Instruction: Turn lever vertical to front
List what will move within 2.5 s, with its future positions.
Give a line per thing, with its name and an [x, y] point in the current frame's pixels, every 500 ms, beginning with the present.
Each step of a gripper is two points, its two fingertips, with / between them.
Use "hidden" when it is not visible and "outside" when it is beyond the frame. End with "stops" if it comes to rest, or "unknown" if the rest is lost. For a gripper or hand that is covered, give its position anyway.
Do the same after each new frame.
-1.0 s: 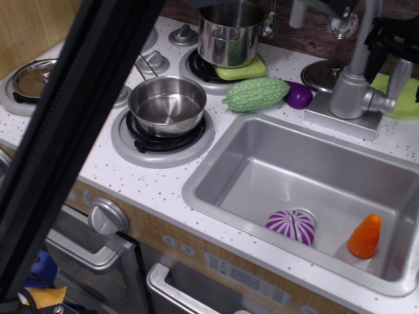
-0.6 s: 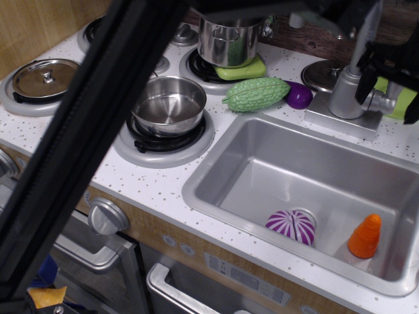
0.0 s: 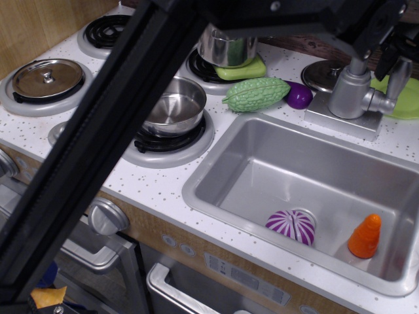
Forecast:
grey faucet lever: [395, 87] [395, 87] [394, 88] [390, 98] [384, 111] [383, 116]
black robot gripper: [379, 80]/[418, 97] [381, 76]/[417, 91] [382, 84]/[408, 94] [374, 108]/[401, 115] [368, 128]/[395, 132] [381, 175]/[394, 178]

